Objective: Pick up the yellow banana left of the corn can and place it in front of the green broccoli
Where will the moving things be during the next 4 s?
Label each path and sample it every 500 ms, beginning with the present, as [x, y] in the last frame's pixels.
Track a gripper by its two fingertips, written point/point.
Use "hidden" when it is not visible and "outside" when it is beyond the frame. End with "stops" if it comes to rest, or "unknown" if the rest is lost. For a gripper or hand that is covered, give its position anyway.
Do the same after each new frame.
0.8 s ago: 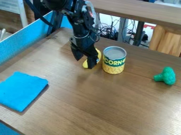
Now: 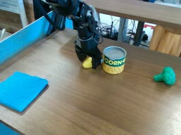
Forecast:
yellow banana: [93, 59] [93, 59] [95, 55] [100, 45] [119, 38] [156, 72] [177, 97] [176, 107] [175, 116]
corn can: [114, 60] [119, 59] [123, 58] [124, 58] stops
black robot gripper: [81, 61]/[95, 69] [87, 58]/[100, 64] [93, 52]/[106, 57] [100, 42]/[112, 48] [122, 35]/[134, 41] outside outside outside [171, 74]/[180, 83]

